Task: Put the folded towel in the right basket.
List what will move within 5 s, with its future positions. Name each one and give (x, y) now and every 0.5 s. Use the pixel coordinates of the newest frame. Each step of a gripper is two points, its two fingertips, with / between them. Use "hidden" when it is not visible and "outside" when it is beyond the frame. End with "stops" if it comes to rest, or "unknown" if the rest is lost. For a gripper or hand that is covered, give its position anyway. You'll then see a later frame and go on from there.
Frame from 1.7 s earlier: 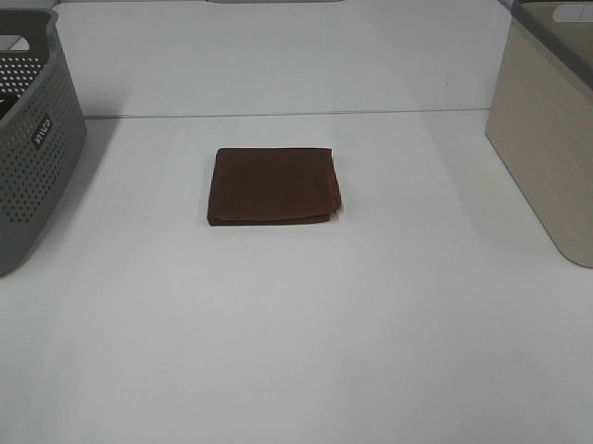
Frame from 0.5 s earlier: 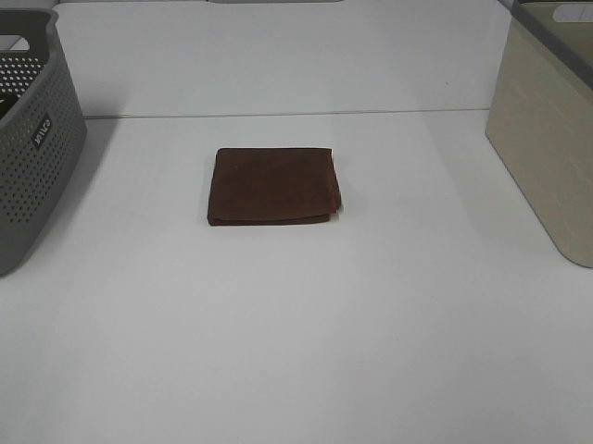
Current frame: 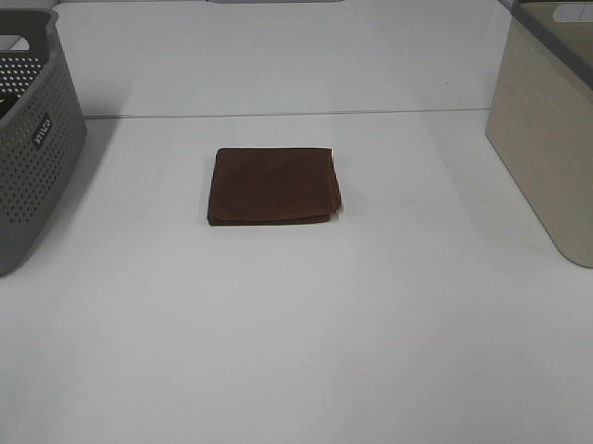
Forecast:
black robot gripper: outside outside outside outside outside outside outside (389, 105)/(437, 109) (362, 129)/(405, 138) (332, 159)/(369, 173) (322, 167)/(353, 181)

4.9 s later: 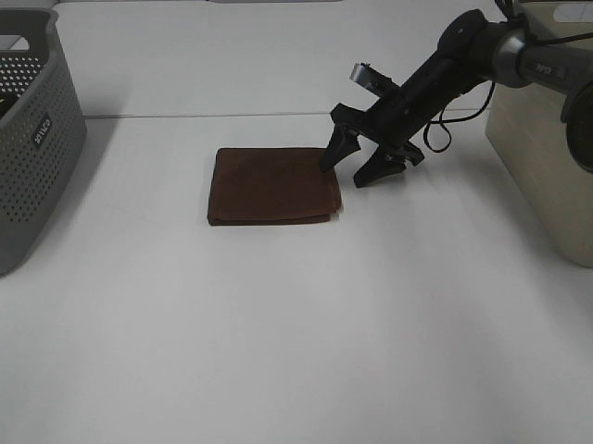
folded brown towel: (274, 186) (280, 175) (287, 165) (315, 113) hidden hidden hidden hidden hidden hidden hidden
black robot gripper: (323, 170)/(358, 186) (319, 157)/(342, 167) (315, 145)/(326, 149) (328, 88)/(332, 89) outside outside outside outside outside outside outside

